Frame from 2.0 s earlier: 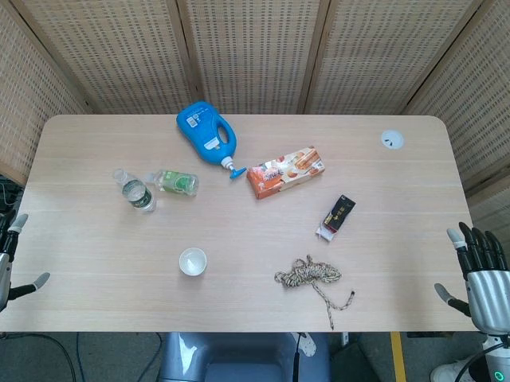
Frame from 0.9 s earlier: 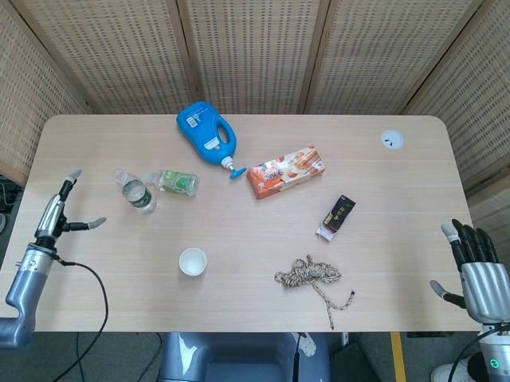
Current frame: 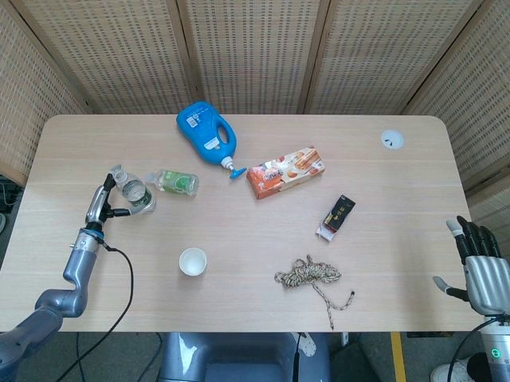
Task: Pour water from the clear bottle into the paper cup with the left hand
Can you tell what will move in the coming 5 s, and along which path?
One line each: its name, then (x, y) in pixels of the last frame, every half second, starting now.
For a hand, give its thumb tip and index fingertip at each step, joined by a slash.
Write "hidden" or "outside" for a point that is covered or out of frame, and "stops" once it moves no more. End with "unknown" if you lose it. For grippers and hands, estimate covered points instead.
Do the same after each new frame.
clear water bottle with dark green label: (137, 193) (139, 193) (138, 193) (139, 193) (135, 210) (124, 238) (135, 241) (144, 238) (147, 236) (145, 233) (143, 231)
left robot hand: (146, 205)/(120, 166) (155, 201)/(131, 162) (153, 197)/(143, 174) (153, 197)/(150, 182) (149, 220)/(148, 198) (134, 254)/(140, 228) (141, 254)/(151, 231) (152, 251)/(162, 232) (153, 249)/(166, 232) (150, 246)/(165, 229) (147, 244)/(162, 228)
right robot hand: (434, 278)/(447, 220) (440, 274)/(455, 217) (441, 273)/(457, 217) (441, 274)/(458, 217) (440, 277)/(457, 220) (441, 279)/(459, 221) (442, 281)/(460, 223) (444, 281)/(463, 223) stops

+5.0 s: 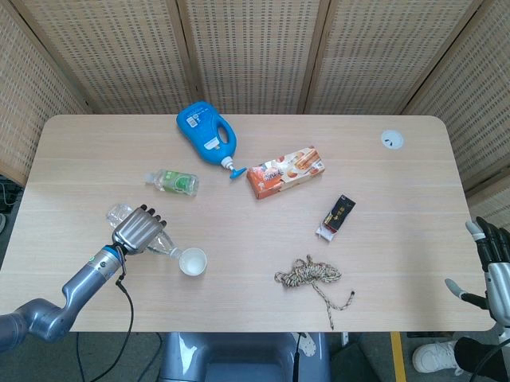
clear water bottle with dark green label: (143, 231) (143, 230) (146, 230) (152, 230) (149, 213) (154, 207) (160, 211) (164, 213) stops
left robot hand: (147, 244)/(162, 228) (148, 243)/(163, 226) (151, 244)/(165, 226) (158, 243)/(168, 221) (163, 223)/(161, 199) (167, 216)/(164, 195) (172, 219)/(170, 198) (175, 218)/(171, 190) (171, 223)/(157, 177) (137, 229)/(123, 174) (89, 243)/(60, 188)
right robot hand: (446, 280)/(466, 223) (446, 280)/(466, 223) (444, 280)/(465, 223) (443, 280)/(463, 223) (441, 281)/(459, 224) (439, 281)/(456, 223) (439, 280)/(456, 222) (440, 279)/(456, 221) (441, 280)/(458, 223) (441, 283)/(460, 225) (445, 283)/(464, 224)

